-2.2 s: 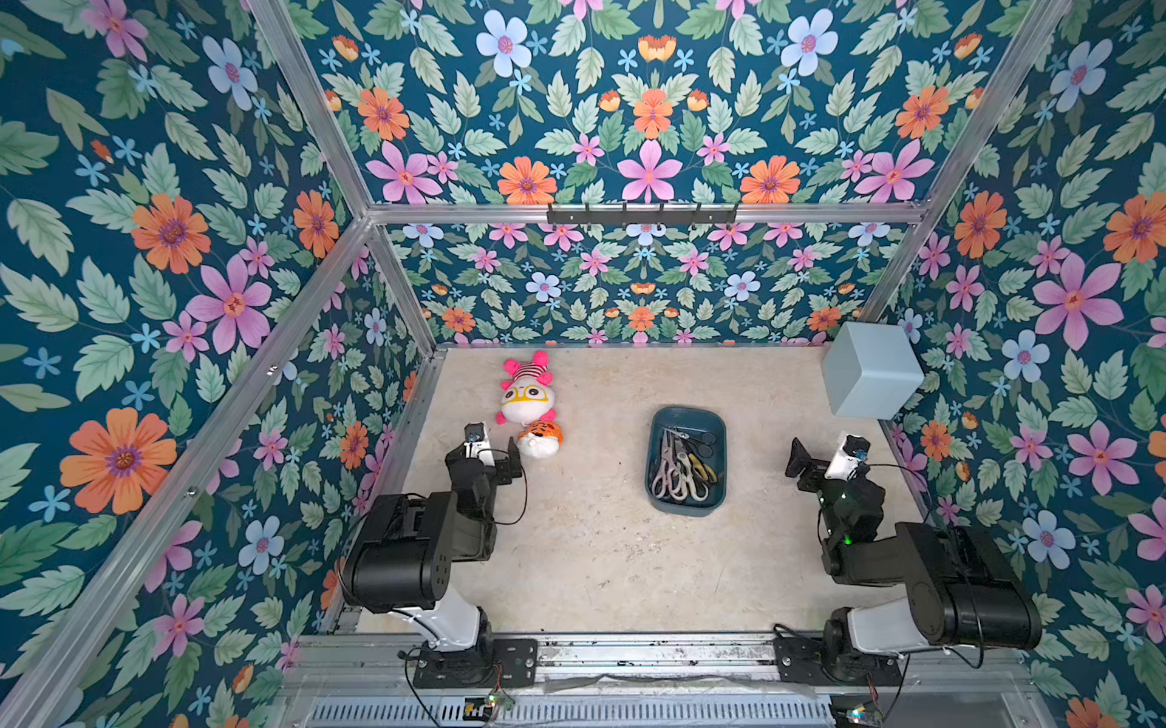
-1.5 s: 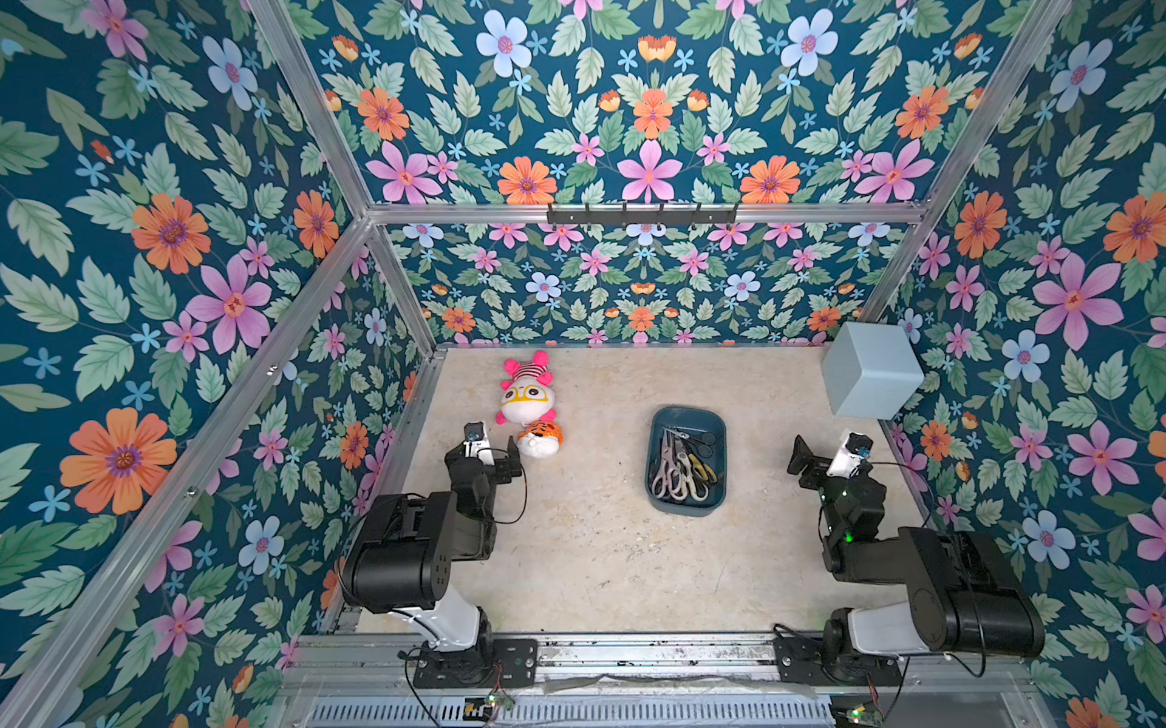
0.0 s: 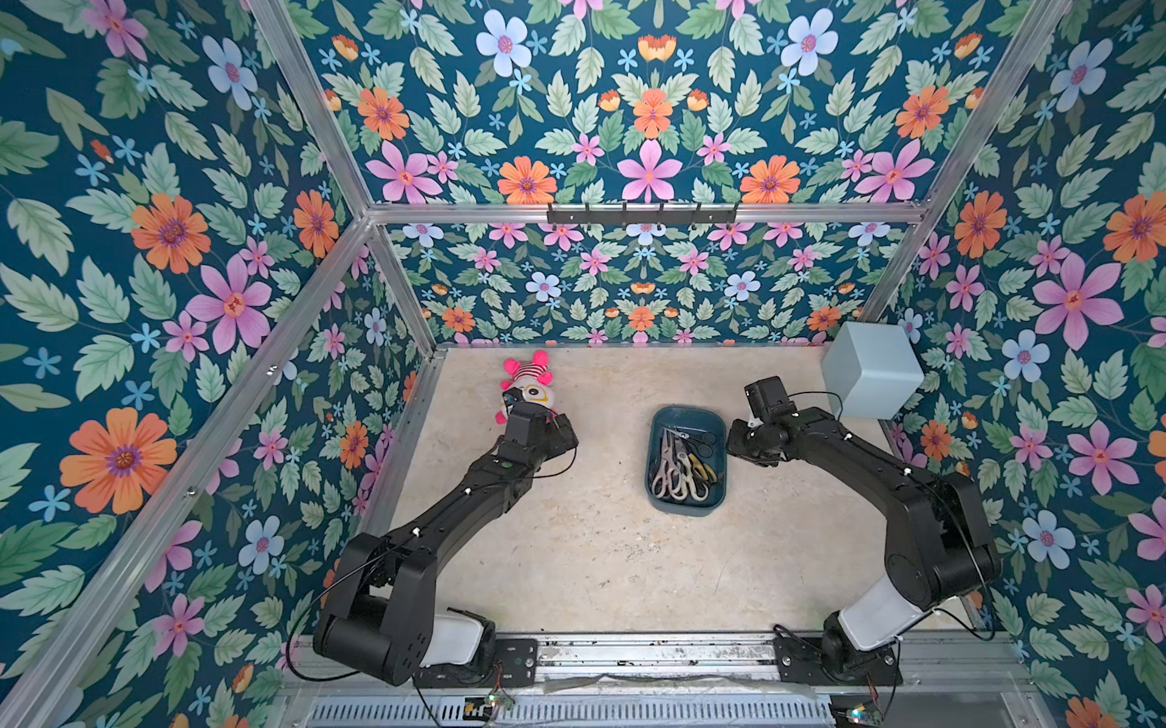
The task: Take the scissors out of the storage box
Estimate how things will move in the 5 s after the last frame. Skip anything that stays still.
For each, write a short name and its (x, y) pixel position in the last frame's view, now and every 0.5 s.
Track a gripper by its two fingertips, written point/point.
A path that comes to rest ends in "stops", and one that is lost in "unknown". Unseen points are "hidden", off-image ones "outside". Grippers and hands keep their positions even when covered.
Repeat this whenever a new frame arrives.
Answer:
teal storage box: (687, 459) (683, 459) (656, 460) (616, 475) stops
pink scissors: (669, 468) (665, 466) (639, 471) (599, 491) (599, 491) (599, 491) (599, 491) (599, 489) (607, 467) (658, 421) (729, 393)
slate blue scissors: (674, 464) (670, 464) (645, 468) (599, 482) stops
yellow and black scissors: (696, 464) (694, 464) (669, 464) (625, 477) stops
cream scissors: (687, 471) (683, 470) (659, 473) (616, 488) stops
black scissors: (694, 462) (691, 462) (663, 464) (623, 479) stops
small blue scissors: (669, 473) (665, 473) (641, 479) (603, 495) stops
robot's left gripper: (528, 440)/(568, 423) (521, 446)/(561, 428) (511, 446)/(551, 426) (502, 449)/(542, 427) (499, 449)/(539, 427) (496, 452)/(535, 429) (494, 456)/(533, 432) (492, 458)/(531, 434) (486, 453)/(526, 428) (492, 445)/(531, 420) (513, 433)/(552, 413)
robot's right gripper: (727, 446)/(743, 452) (721, 453)/(722, 453) (689, 447)/(692, 447) (645, 456)/(649, 456) (627, 457)/(639, 457) (607, 486)/(618, 487) (606, 494)/(614, 494) (609, 498)/(613, 498) (611, 481)/(614, 481) (664, 425)/(666, 426) (751, 405)/(754, 406)

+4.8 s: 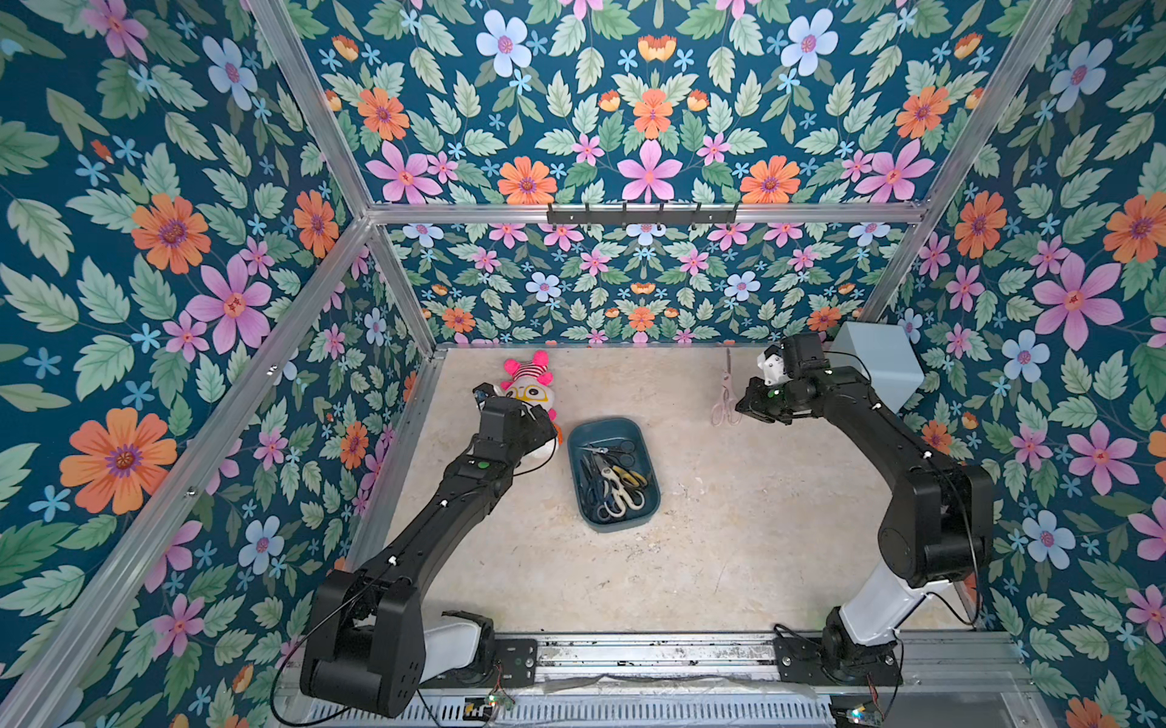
pink scissors: (725, 391) (736, 398) (744, 403) stops
robot's left gripper: (507, 435)/(545, 414) (519, 438)/(557, 418) (519, 442)/(557, 422) (517, 445)/(555, 425) (516, 443)/(553, 422) (504, 447)/(541, 423) (495, 457)/(533, 431) stops
robot's right gripper: (736, 408)/(738, 409) (766, 409)/(768, 410) (756, 419)/(759, 420) (759, 418)/(767, 421) (731, 397)/(742, 398) (640, 434)/(651, 435) (605, 477)/(616, 477) (604, 482)/(614, 482) (604, 484)/(611, 484) (603, 487)/(606, 487) (605, 470)/(609, 470)

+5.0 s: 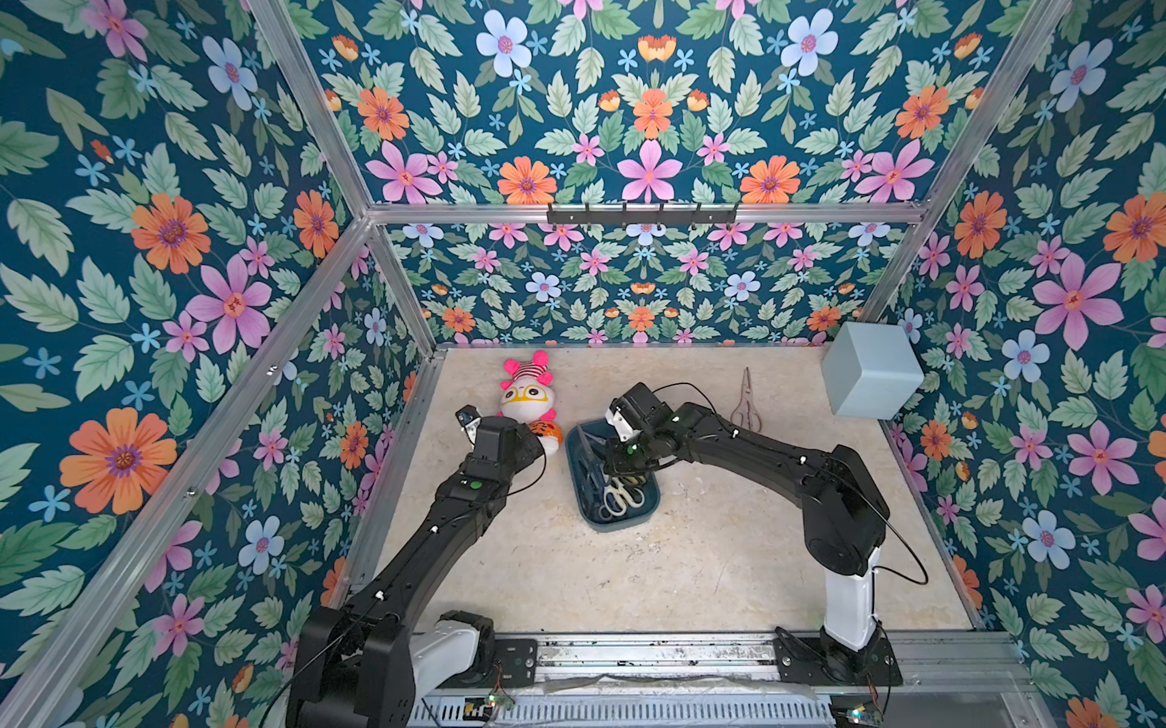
slate blue scissors: (598, 462) (630, 428) (705, 402) stops
robot's left gripper: (488, 459)/(527, 433) (491, 453)/(530, 429) (507, 447)/(545, 424) (512, 452)/(550, 430) (510, 455)/(548, 433) stops
robot's right gripper: (605, 470)/(609, 470) (643, 440)/(647, 440) (714, 413)/(717, 414) (716, 405)/(719, 407) (716, 417)/(719, 419) (718, 410)/(728, 413) (695, 397)/(706, 398) (632, 458)/(644, 456) (612, 479)/(624, 477) stops

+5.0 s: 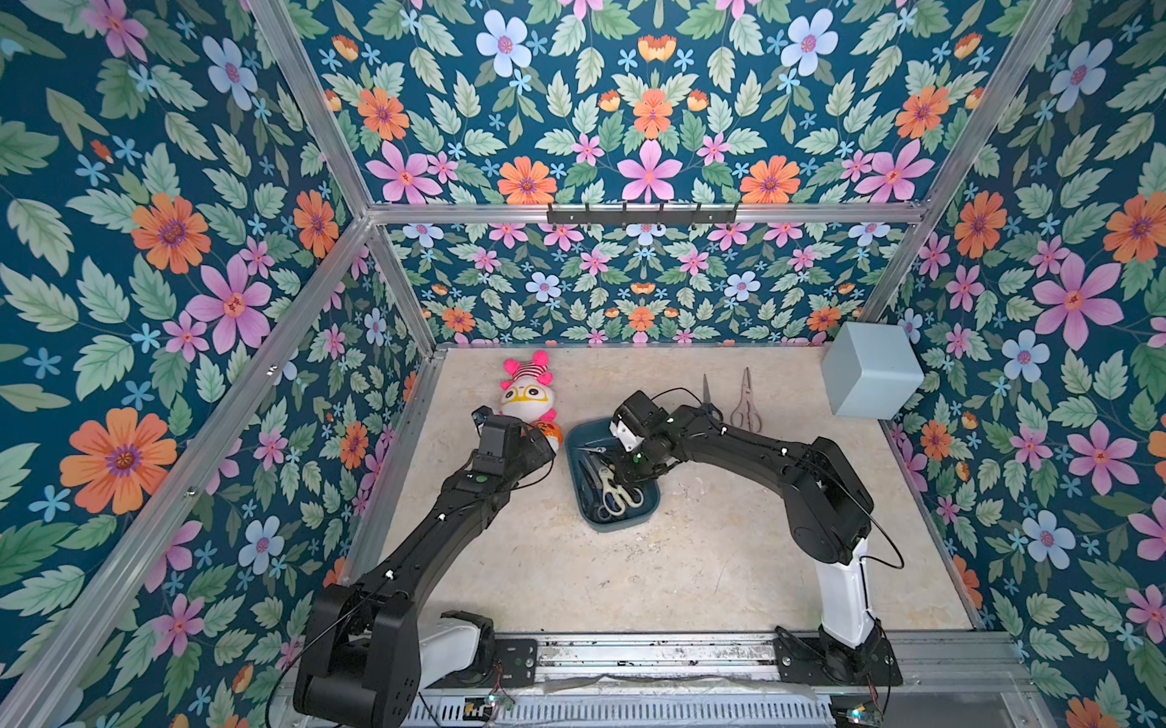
yellow and black scissors: (623, 473) (623, 473) (623, 472) (622, 468) (619, 462) (636, 425) (661, 384) (666, 392) (669, 403) stops
robot's right gripper: (615, 481)/(626, 479) (617, 486)/(625, 484) (619, 486)/(621, 485) (616, 480)/(618, 479) (609, 485)/(611, 485) (633, 436)/(635, 436) (647, 393)/(649, 393) (656, 405)/(659, 406) (658, 414)/(660, 414) (651, 393)/(661, 396) (635, 446)/(646, 446)

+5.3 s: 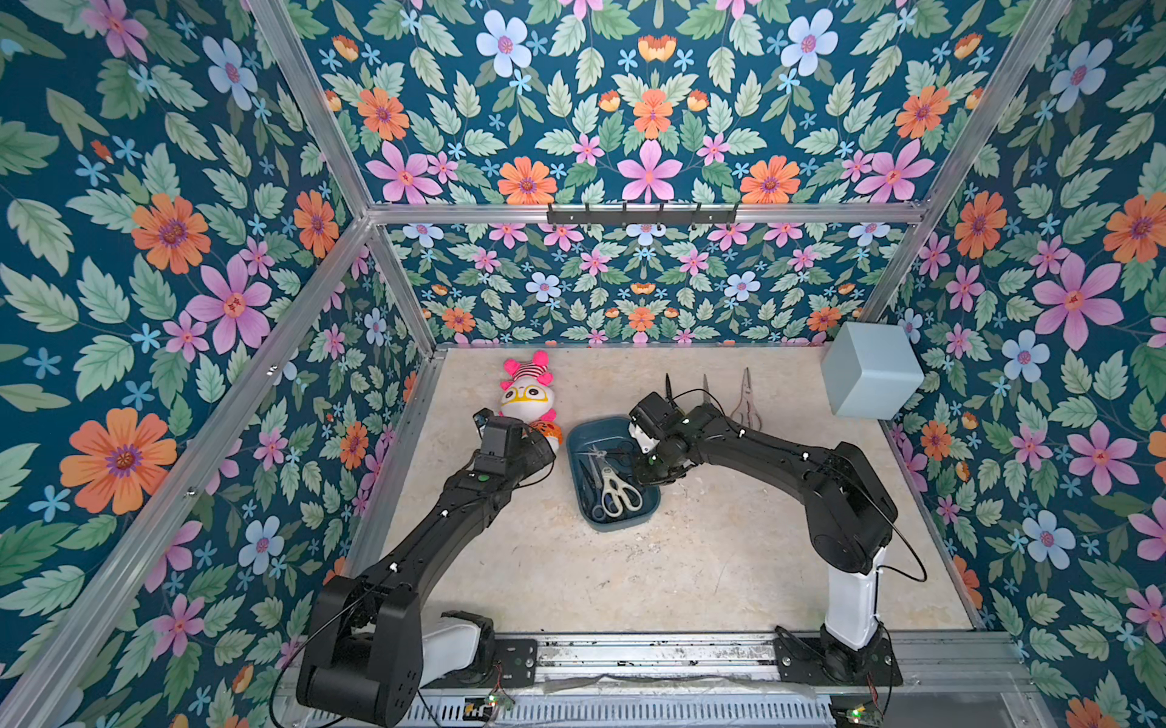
cream scissors: (614, 486) (614, 486) (616, 487) (614, 484) (611, 477) (605, 472) (598, 460) (635, 419) (669, 395) stops
robot's left gripper: (506, 465)/(544, 442) (506, 465)/(544, 441) (506, 465)/(544, 442) (505, 465)/(543, 441) (505, 465)/(543, 441) (505, 465)/(543, 441) (505, 463)/(544, 440) (533, 468)/(566, 449) (566, 471)/(585, 461) (574, 469)/(585, 464) (575, 467)/(579, 465)
robot's right gripper: (633, 482)/(644, 481) (630, 486)/(641, 482) (633, 493)/(644, 489) (633, 495)/(639, 493) (634, 490)/(636, 489) (626, 492)/(628, 491) (615, 480)/(617, 480) (654, 423)/(656, 423) (687, 420)/(689, 420) stops

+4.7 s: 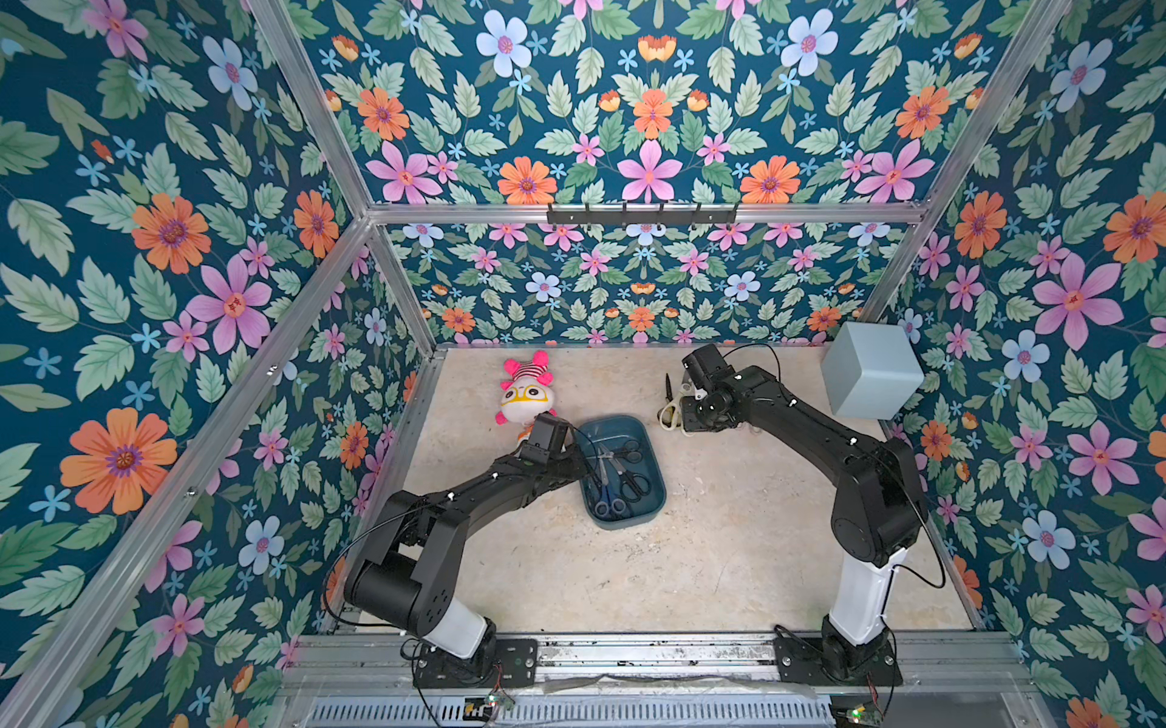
teal storage box: (619, 471) (609, 475) (593, 480) (584, 479) stops
cream scissors: (676, 399) (669, 397) (643, 387) (631, 399) stops
black scissors: (629, 477) (618, 482) (602, 487) (591, 488) stops
small blue scissors: (609, 493) (596, 497) (579, 504) (571, 502) (569, 502) (568, 502) (570, 501) (570, 500) (570, 500) (574, 499) (579, 496)
robot's left gripper: (578, 466)/(583, 463) (570, 466)/(573, 465) (550, 473)/(554, 472) (539, 474)/(542, 473) stops
robot's right gripper: (696, 421)/(698, 421) (685, 416)/(687, 415) (656, 403)/(658, 403) (647, 418)/(649, 417) (642, 420)/(647, 419) (631, 392)/(641, 391) (594, 446)/(605, 442) (589, 486)/(600, 481) stops

